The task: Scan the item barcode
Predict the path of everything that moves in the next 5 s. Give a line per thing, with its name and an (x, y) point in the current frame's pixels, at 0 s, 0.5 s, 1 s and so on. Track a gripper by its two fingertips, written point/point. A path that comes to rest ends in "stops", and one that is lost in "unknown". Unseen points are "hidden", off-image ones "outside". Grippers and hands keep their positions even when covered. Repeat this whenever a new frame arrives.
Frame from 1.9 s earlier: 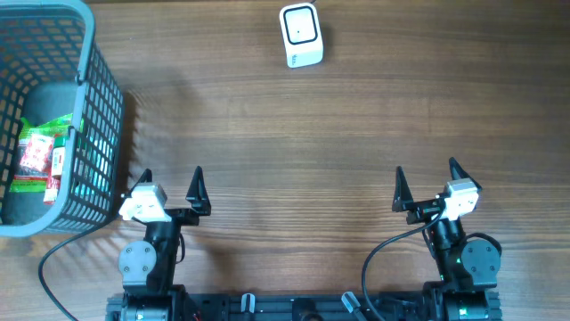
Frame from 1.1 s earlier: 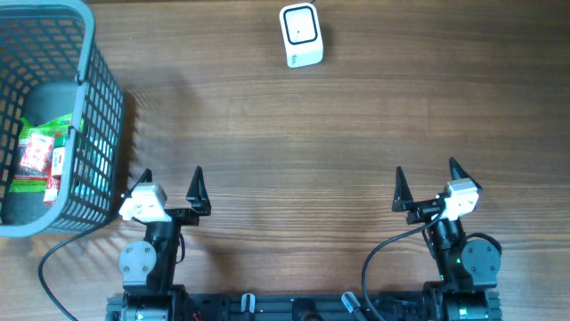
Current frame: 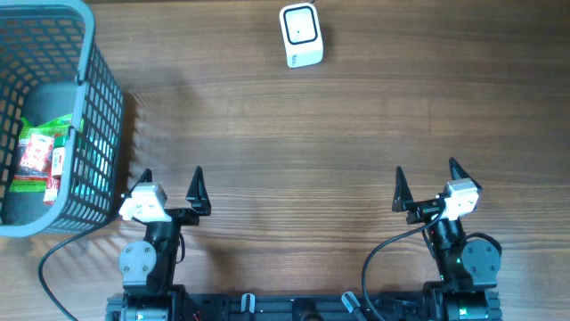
small jar with green lid: (68, 158) (68, 158) (68, 158) (68, 158) hidden (68, 158) (68, 158) (68, 158) (68, 158) (68, 158) (52, 129)
robot's left gripper: (152, 170)/(197, 168) (152, 170)/(197, 168) (152, 170)/(197, 168) (154, 178)/(198, 175) (115, 149)/(172, 139) outside/(35, 63) outside/(46, 122) (35, 145)/(81, 138) (54, 156)/(95, 148) (60, 160)/(96, 152) (64, 160)/(95, 153)

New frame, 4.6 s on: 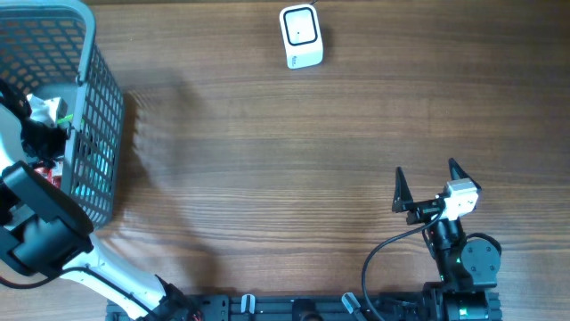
small jar with green lid: (68, 158) (49, 122) (30, 86) (11, 50) (203, 98) (307, 159) (328, 174) (335, 175) (337, 176) hidden hidden
robot's left gripper: (59, 159)/(99, 150) (65, 164)/(96, 157) (46, 145)/(73, 139) outside/(41, 41) (194, 88)/(225, 90) (312, 158)/(336, 161) (318, 171)/(350, 174) (318, 163)/(355, 171) (327, 176)/(349, 183) (306, 169)/(339, 173) (309, 168)/(339, 171)

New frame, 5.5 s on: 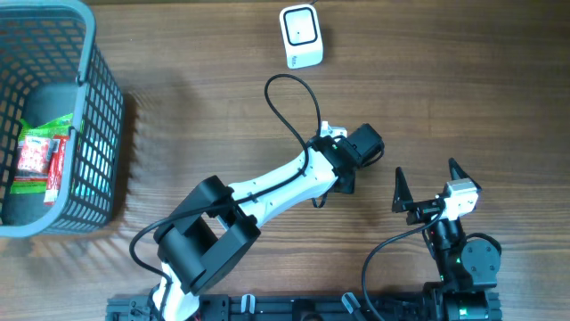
green snack bag: (43, 153) (43, 153) (43, 153) (43, 153) (43, 153) (43, 153) (43, 153) (43, 152) (42, 149) (22, 96) (28, 55)
red stick sachet: (56, 169) (56, 169) hidden hidden (56, 169) (56, 169) (56, 169) (58, 168) (56, 165) (32, 111) (33, 69)
robot's left gripper: (310, 173)/(340, 178) (293, 114)/(332, 117) (3, 62)/(62, 33) outside/(33, 124) (11, 156)/(59, 143) (14, 156)/(63, 147) (25, 162)/(72, 156) (32, 163)/(76, 155) (44, 160)/(70, 155) (50, 147)/(55, 146) outside

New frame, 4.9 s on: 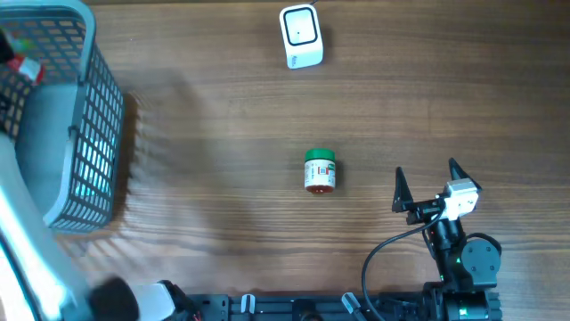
green snack bag: (3, 43) (128, 102) (253, 161) (279, 174) stops
red stick sachet: (7, 57) (134, 115) (261, 174) (301, 197) (310, 206) stops
robot's left gripper: outside (199, 105)/(206, 105) (274, 176)/(279, 176) (267, 177)/(299, 179) (269, 172)/(289, 173) (265, 174)/(296, 176) (259, 186)/(300, 192) (240, 127)/(288, 132) (111, 71)/(167, 65) outside/(17, 71) (65, 162)/(97, 134)

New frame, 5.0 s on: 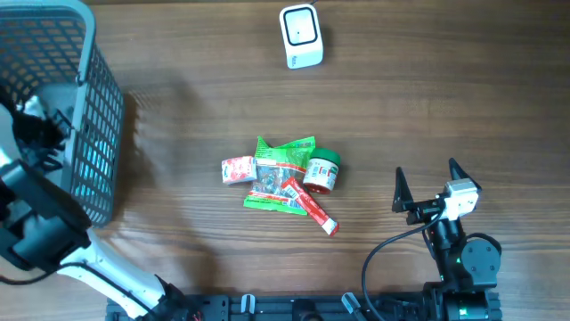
light teal pouch: (90, 173) (88, 173) (86, 173) (85, 173) (83, 172) (71, 167) (69, 117) (176, 134) (214, 177) (217, 179) (218, 180)
robot's left gripper: (65, 162)/(97, 134) (83, 170)/(108, 147) (73, 175)/(99, 151) (71, 176)/(102, 147) (80, 180)/(107, 156) (78, 171)/(78, 171) outside (203, 113)/(204, 112) (212, 163)/(212, 163) (216, 164)/(221, 162) (191, 128)/(233, 115)

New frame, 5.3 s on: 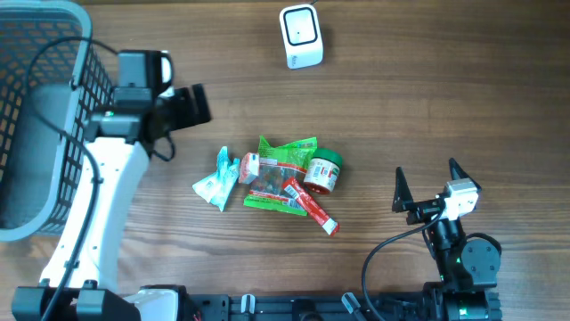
robot's left gripper: (158, 111)/(203, 102) (142, 115)/(186, 102) stops
robot's right gripper: (399, 168)/(447, 160) (399, 168)/(447, 160) (399, 168)/(447, 160) (399, 168)/(447, 160) (399, 168)/(447, 160) (399, 168)/(447, 160) (400, 173)/(447, 168) (388, 127)/(429, 136) (323, 146)/(355, 155) (309, 158)/(341, 167) (314, 173)/(342, 176)

